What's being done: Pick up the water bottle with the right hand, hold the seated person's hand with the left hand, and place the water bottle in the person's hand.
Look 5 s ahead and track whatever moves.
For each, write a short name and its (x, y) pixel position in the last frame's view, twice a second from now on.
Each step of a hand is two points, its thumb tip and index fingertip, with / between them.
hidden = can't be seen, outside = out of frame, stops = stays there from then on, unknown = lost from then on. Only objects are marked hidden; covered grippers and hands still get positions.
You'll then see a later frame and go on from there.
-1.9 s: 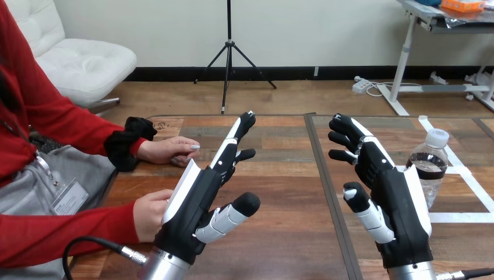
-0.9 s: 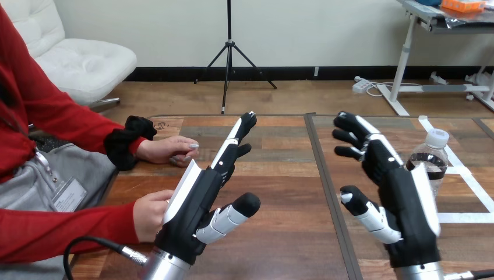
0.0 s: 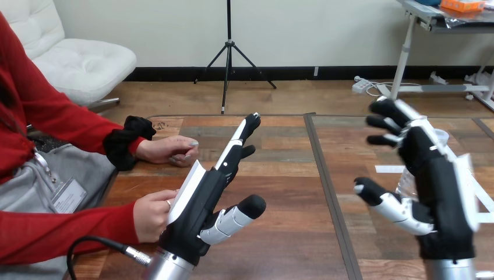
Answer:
right robot hand: (358, 184)/(374, 104) (384, 174)/(404, 90) (411, 169)/(438, 80) (436, 168)/(470, 79) (457, 164)/(491, 92) (471, 156)/(493, 123) (468, 154)/(491, 138) (448, 160)/(490, 132) (426, 167)/(481, 135) (415, 174)/(471, 145) (410, 179)/(464, 155)

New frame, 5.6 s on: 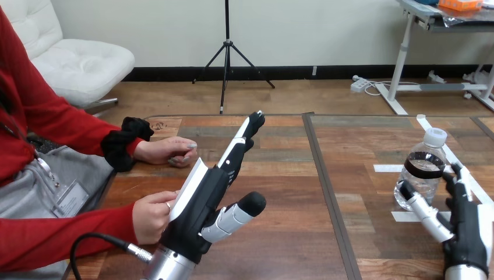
left robot hand: (260, 200)/(260, 113) (260, 198)/(260, 111) (259, 197)/(260, 110) (259, 197)/(260, 109) (258, 197)/(260, 109) (257, 199)/(259, 110) (255, 204)/(257, 116) (256, 209)/(256, 119) (257, 213)/(255, 120) (259, 212)/(256, 114) (261, 206)/(260, 103)
right robot hand: (403, 186)/(455, 166) (400, 187)/(452, 169) (399, 187)/(450, 170) (400, 184)/(451, 168) (401, 181)/(452, 166) (401, 178)/(452, 165) (399, 177)/(450, 164) (395, 172)/(448, 161) (391, 167)/(446, 157) (387, 163)/(440, 154) (382, 164)/(421, 156)

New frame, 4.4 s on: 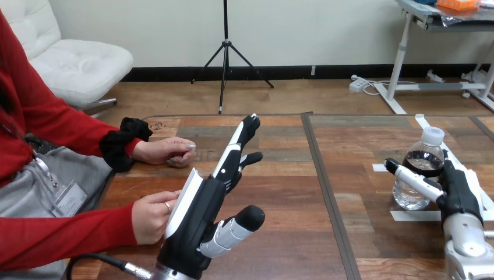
clear water bottle with white cap: (420, 169) (415, 171) (408, 173) (398, 174) (386, 175) (377, 177) (378, 187) (378, 198) (369, 202) (357, 200) (350, 185)
left robot hand: (259, 213)/(255, 116) (261, 208)/(259, 104) (261, 198)/(262, 97) (261, 193)/(263, 94) (262, 191)/(263, 94) (263, 189)/(263, 95) (259, 192)/(258, 97) (265, 198)/(254, 99) (259, 190)/(232, 96) (236, 179)/(192, 91) (199, 175)/(158, 87)
right robot hand: (387, 162)/(443, 153) (383, 164)/(425, 155) (377, 164)/(405, 159) (368, 163)/(389, 161) (357, 162)/(376, 160) (349, 165)/(366, 162) (349, 176)/(366, 170) (346, 188)/(363, 181) (337, 197)/(353, 185) (322, 200)/(339, 183) (312, 189)/(329, 168)

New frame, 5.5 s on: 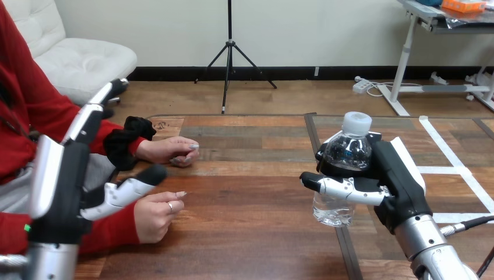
clear water bottle with white cap: (343, 170) (341, 169) (342, 163) (344, 156) (349, 152) (357, 149) (361, 142) (362, 137) (360, 136) (359, 130) (361, 117)
left robot hand: (162, 171)/(125, 82) (168, 183)/(139, 97) (159, 208)/(145, 121) (139, 224)/(129, 144) (119, 240)/(120, 160) (110, 244)/(121, 164) (111, 247)/(128, 165) (114, 249)/(135, 170) (120, 250)/(141, 177) (126, 251)/(142, 182) (127, 255)/(139, 188)
right robot hand: (303, 178)/(320, 153) (301, 177)/(318, 151) (300, 172)/(317, 145) (301, 166)/(318, 139) (305, 162)/(322, 135) (312, 159)/(330, 131) (314, 152)/(333, 125) (314, 146)/(334, 120) (311, 145)/(332, 119) (309, 141)/(329, 113) (307, 131)/(329, 100)
human hand with ring on the left: (185, 193)/(182, 206) (185, 193)/(182, 206) (186, 193)/(182, 206) (187, 193)/(183, 206) (187, 193)/(183, 206) (187, 193)/(183, 206) (187, 193)/(183, 206) (188, 194)/(184, 206) (192, 197)/(187, 209) (200, 204)/(193, 215) (202, 206)/(195, 216)

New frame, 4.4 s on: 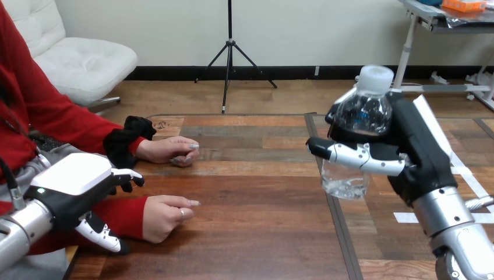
clear water bottle with white cap: (358, 133) (360, 118) (364, 111) (367, 104) (367, 102) (367, 101) (364, 101) stops
left robot hand: (126, 250)/(142, 181) (127, 256)/(140, 188) (130, 251)/(138, 186) (139, 242)/(144, 184) (143, 237)/(153, 182) (147, 231)/(161, 179) (148, 233)/(164, 181) (148, 233)/(166, 182) (146, 234)/(166, 185) (145, 235)/(162, 190) (145, 235)/(162, 191)
right robot hand: (310, 143)/(330, 116) (307, 133)/(329, 102) (307, 125)/(330, 94) (307, 118)/(331, 87) (306, 117)/(331, 87) (306, 116)/(330, 86) (302, 118)/(326, 87) stops
human hand with ring on the left: (199, 203)/(192, 214) (201, 206)/(194, 216) (204, 207)/(196, 217) (207, 210)/(198, 220) (210, 207)/(202, 216) (214, 203)/(206, 213) stops

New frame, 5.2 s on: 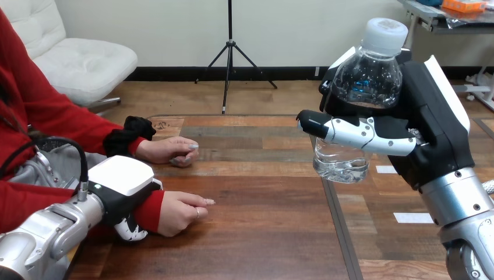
clear water bottle with white cap: (360, 102) (360, 101) (360, 95) (356, 101) (348, 113) (334, 128) (317, 143) (301, 158) (291, 171) (281, 177) (280, 178)
left robot hand: (145, 235)/(161, 190) (144, 234)/(164, 189) (146, 234)/(167, 188) (150, 236)/(168, 189) (155, 239)/(171, 191) (168, 242)/(183, 192) (187, 243)/(201, 192) (202, 241)/(215, 191) (205, 231)/(217, 183) (208, 229)/(220, 181) (204, 231)/(216, 182)
right robot hand: (299, 118)/(323, 87) (299, 118)/(323, 87) (298, 112)/(322, 80) (299, 116)/(321, 86) (297, 125)/(317, 98) (287, 138)/(306, 112) (273, 155)/(292, 129) (260, 170)/(278, 144) (251, 182)/(268, 157) (242, 190)/(259, 164) (241, 190)/(258, 165)
human hand with ring on the left: (214, 202)/(207, 213) (214, 201)/(207, 212) (215, 200)/(208, 211) (216, 200)/(209, 211) (219, 199)/(213, 211) (224, 201)/(219, 213) (226, 206)/(221, 218) (225, 209)/(221, 221) (218, 204)/(214, 215) (213, 200)/(211, 212) (212, 200)/(210, 212)

